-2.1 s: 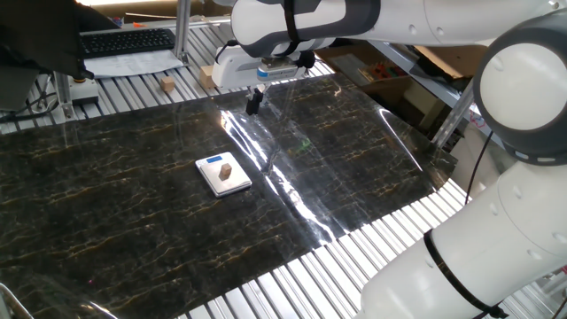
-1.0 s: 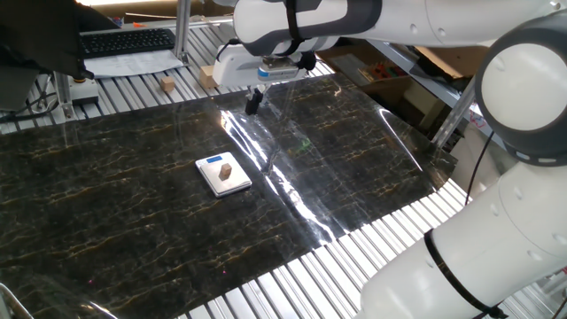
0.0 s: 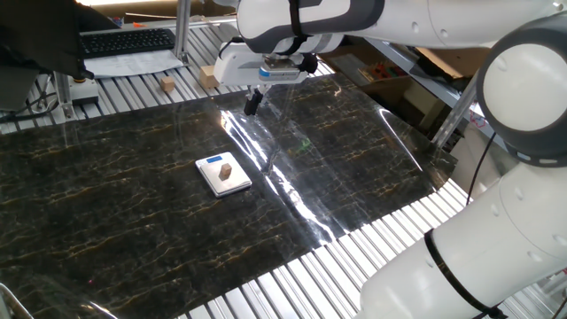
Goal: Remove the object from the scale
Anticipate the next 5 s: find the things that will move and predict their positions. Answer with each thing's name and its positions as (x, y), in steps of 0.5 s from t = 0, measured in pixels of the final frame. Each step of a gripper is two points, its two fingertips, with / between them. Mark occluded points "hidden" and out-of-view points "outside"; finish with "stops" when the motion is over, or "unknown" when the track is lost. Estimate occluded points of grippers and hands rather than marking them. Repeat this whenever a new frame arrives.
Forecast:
robot gripper: (246, 114)/(252, 114) (247, 114)/(252, 114) (245, 116)/(251, 115) (244, 119)/(249, 118) (240, 127)/(245, 126) (236, 135)/(240, 134) (234, 138)/(238, 137) (232, 139)/(237, 138) (231, 142)/(235, 141) (229, 145)/(234, 144) (229, 146)/(233, 146)

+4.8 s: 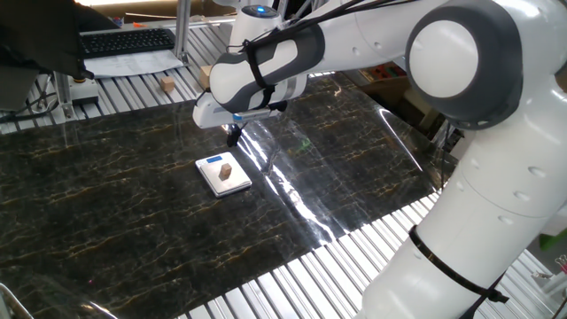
robot gripper: (229, 146)/(233, 145) (229, 147)/(233, 146) (228, 148)/(232, 147) (223, 150)/(228, 149) (219, 152)/(223, 151) (220, 154)/(224, 153) (223, 159)/(227, 158) (223, 162)/(228, 161) stops

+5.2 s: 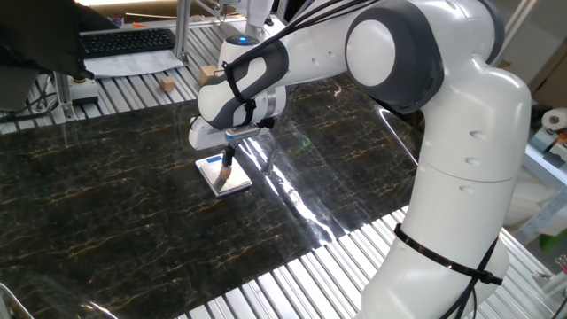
robot gripper: (224, 167)/(229, 166) (223, 167)/(230, 165) (214, 168)/(238, 162) (210, 169)/(243, 161) stops

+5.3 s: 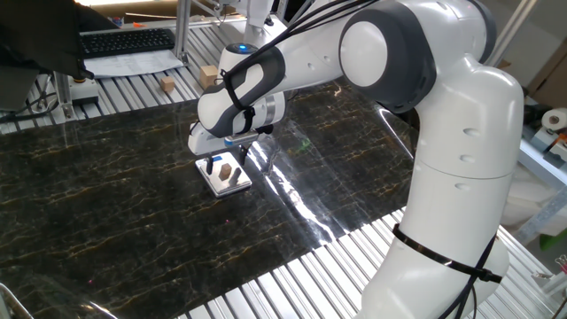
small wooden cube: (226, 169) (226, 169) (226, 169) (225, 167) (224, 164) (223, 159) (222, 157) (222, 156) (220, 153) (215, 146) (212, 143)
robot gripper: (209, 174)/(241, 165) (214, 172)/(237, 166) (219, 170)/(231, 167) (220, 168)/(229, 166) (218, 165)/(228, 163) (217, 161)/(227, 158) (217, 159)/(227, 156) (216, 158)/(227, 155) (214, 155)/(225, 152) (209, 147)/(219, 144) (205, 144)/(216, 141)

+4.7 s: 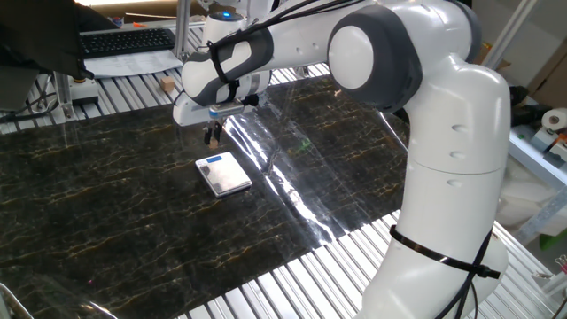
robot gripper: (206, 144)/(217, 141) (205, 144)/(215, 141) (203, 145)/(214, 141) (202, 147)/(213, 143) (202, 149)/(213, 145) (201, 150)/(213, 146) (201, 150)/(213, 146) (201, 150)/(213, 146) (199, 150)/(214, 146) (195, 152)/(219, 145) (190, 153)/(222, 144)

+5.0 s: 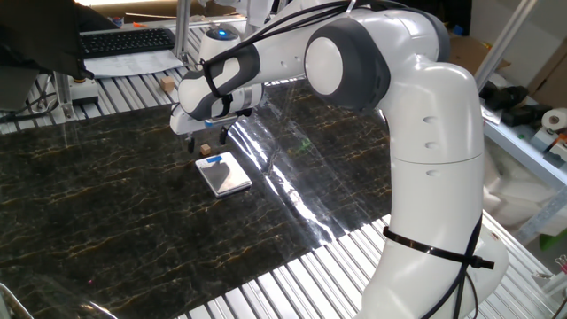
robot gripper: (190, 153)/(222, 144) (193, 150)/(223, 142) (197, 146)/(224, 139) (200, 143)/(225, 136) (208, 140)/(219, 137) (211, 138)/(216, 137) (218, 128)/(223, 127) (227, 115)/(232, 115) (237, 102)/(242, 102) (248, 101)/(253, 101) (250, 101)/(255, 101)

